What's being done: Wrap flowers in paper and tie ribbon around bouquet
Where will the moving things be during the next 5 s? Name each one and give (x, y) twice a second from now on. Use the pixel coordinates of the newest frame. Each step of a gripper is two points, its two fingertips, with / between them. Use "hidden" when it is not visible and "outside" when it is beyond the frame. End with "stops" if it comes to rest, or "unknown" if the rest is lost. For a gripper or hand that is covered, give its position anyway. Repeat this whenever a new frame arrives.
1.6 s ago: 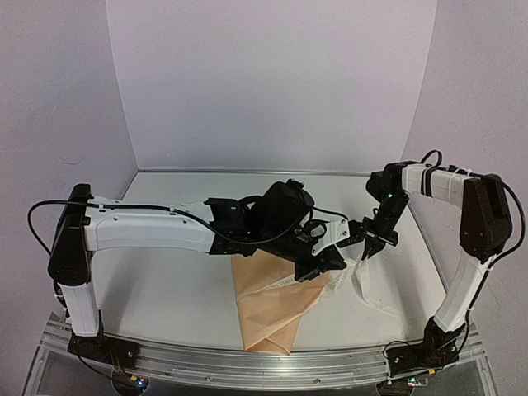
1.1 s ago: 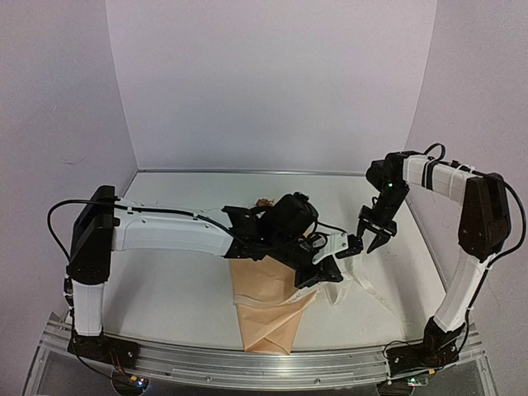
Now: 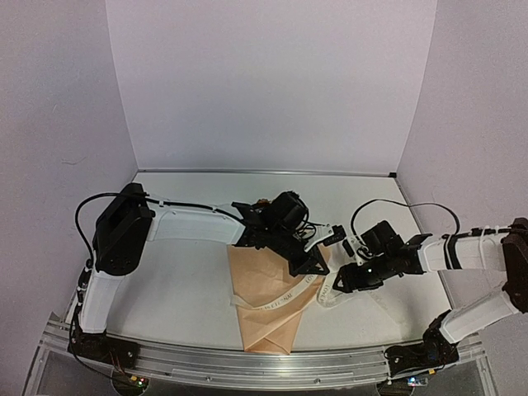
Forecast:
cream printed ribbon: (323, 290) (324, 290) (324, 290) (323, 289) (320, 284) (317, 276) (314, 270) (312, 269) (308, 270) (303, 272) (298, 275)
left gripper: (327, 276)/(329, 272) (329, 280)/(331, 277) (330, 285)/(333, 282) (331, 282)/(334, 279) (326, 271)/(330, 268) (290, 276)/(295, 272) (266, 298)/(273, 293) (264, 310)/(268, 306) (262, 299)/(265, 296) (259, 278)/(262, 275) (257, 260)/(260, 257)
right gripper: (333, 288)/(346, 293) (342, 285)/(354, 288) (351, 282)/(361, 282) (356, 273)/(362, 274) (354, 245)/(358, 247) (335, 211)/(338, 214) (314, 192)/(317, 195) (306, 188)/(309, 192) (296, 207)/(299, 211) (283, 235)/(285, 238) (272, 260)/(275, 264)

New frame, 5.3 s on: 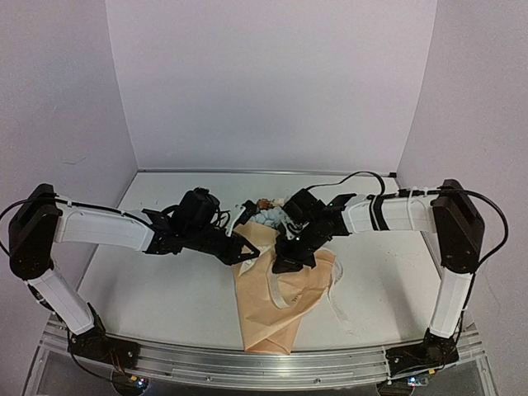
cream printed ribbon: (297, 280) (294, 270) (291, 272) (291, 275) (291, 276) (290, 278) (289, 278) (289, 278) (289, 278) (287, 277) (283, 272)
left gripper: (257, 257)/(260, 253) (255, 271)/(257, 267) (263, 280)/(266, 276) (266, 282)/(268, 278) (266, 285)/(268, 281) (263, 291)/(266, 286) (263, 291)/(266, 287) (262, 288)/(267, 284) (262, 286)/(267, 282) (254, 284)/(258, 281) (229, 268)/(233, 265)
right gripper: (272, 271)/(276, 273) (267, 247)/(271, 249) (271, 258)/(274, 261) (270, 255)/(273, 257) (269, 263)/(272, 266) (268, 267)/(271, 269) (275, 276)/(279, 278) (280, 279)/(283, 281) (281, 283)/(284, 285) (280, 282)/(283, 285) (277, 277)/(280, 279)

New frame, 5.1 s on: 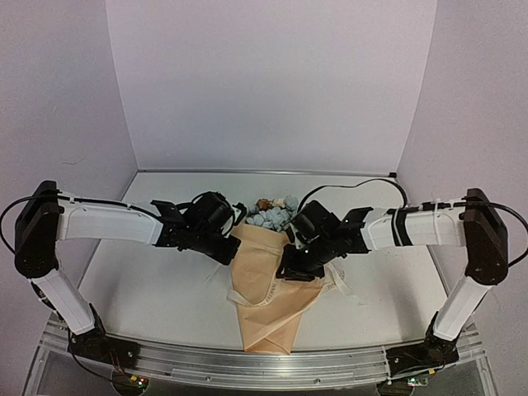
cream printed ribbon: (282, 271) (281, 270) (280, 269) (280, 269) (280, 269) (278, 270) (275, 274) (271, 277) (270, 279) stops
left gripper: (226, 266)/(229, 262) (222, 265)/(226, 262) (219, 265)/(222, 262) (216, 264)/(219, 260) (214, 261)/(217, 258) (205, 261)/(208, 258) (185, 263)/(190, 260) (162, 263)/(168, 260) (160, 255)/(163, 243) (182, 254)/(179, 234) (216, 285)/(209, 275)
right gripper: (276, 276)/(280, 278) (300, 283)/(304, 285) (324, 290)/(328, 291) (335, 292)/(340, 293) (340, 292)/(344, 294) (353, 295)/(357, 297) (366, 295)/(370, 297) (375, 293)/(379, 295) (368, 287)/(376, 291) (349, 280)/(362, 289) (331, 278)/(351, 291)

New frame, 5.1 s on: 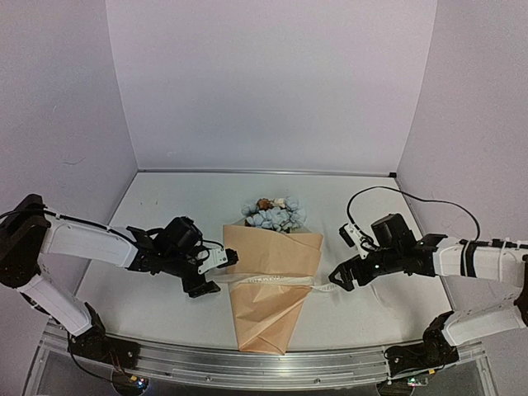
paper-wrapped flower bouquet: (269, 273) (269, 273) (269, 273) (269, 273) (269, 273) (271, 273) (270, 266) (266, 258) (270, 264) (281, 272) (281, 272)
left gripper: (220, 290)/(213, 280) (227, 287)/(221, 280) (229, 281)/(227, 277) (229, 278)/(228, 275) (228, 276)/(226, 273) (224, 271)/(223, 267) (198, 267)/(198, 263) (157, 262)/(159, 257) (155, 265)/(158, 260) (154, 263)/(158, 256) (188, 258)/(194, 251)
right gripper: (329, 278)/(349, 291) (327, 285)/(350, 298) (324, 306)/(349, 316) (318, 301)/(340, 310) (322, 295)/(340, 303) (331, 296)/(343, 301) (347, 292)/(352, 295) (366, 284)/(369, 288) (375, 294)/(379, 298) (387, 313)/(392, 317) (365, 302)/(374, 308)

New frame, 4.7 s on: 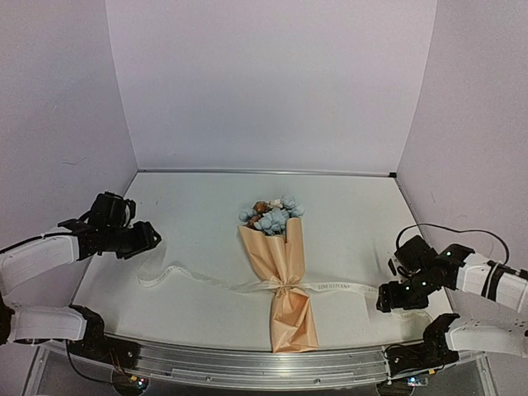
paper-wrapped flower bouquet: (281, 272) (281, 272) (280, 272) (279, 272) (279, 272) (279, 272) (279, 272) (279, 272) (279, 272) (276, 272) (270, 270)
left gripper: (156, 247)/(161, 238) (205, 264)/(211, 257) (233, 280)/(234, 273) (246, 293)/(239, 284) (247, 291)/(240, 283) (238, 271)/(235, 267) (253, 249)/(250, 243) (238, 279)/(234, 276) (236, 287)/(237, 279) (251, 279)/(253, 271) (283, 257)/(283, 252)
right gripper: (377, 308)/(386, 312) (359, 299)/(368, 306) (330, 295)/(341, 309) (311, 294)/(324, 314) (316, 292)/(332, 310) (306, 294)/(324, 309) (303, 286)/(319, 304) (301, 286)/(317, 305) (305, 286)/(320, 305) stops

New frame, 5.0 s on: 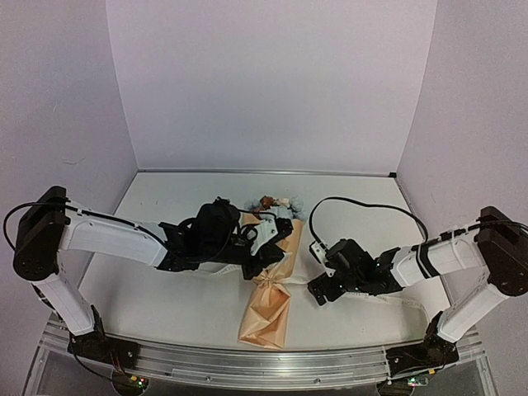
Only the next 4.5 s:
left gripper: (283, 257)/(283, 252) (294, 290)/(296, 285) (301, 288)/(303, 282) (310, 287)/(311, 279) (316, 292)/(316, 281) (315, 302)/(314, 287) (313, 290)/(310, 271) (301, 274)/(297, 254) (288, 260)/(282, 242) (278, 249)/(270, 232)
right gripper: (309, 285)/(321, 305) (307, 283)/(318, 302) (319, 279)/(331, 299) (332, 281)/(344, 301) (345, 282)/(356, 304) (354, 283)/(364, 306) (354, 283)/(363, 305) (351, 283)/(358, 305) (350, 287)/(355, 298) (344, 269)/(347, 273)

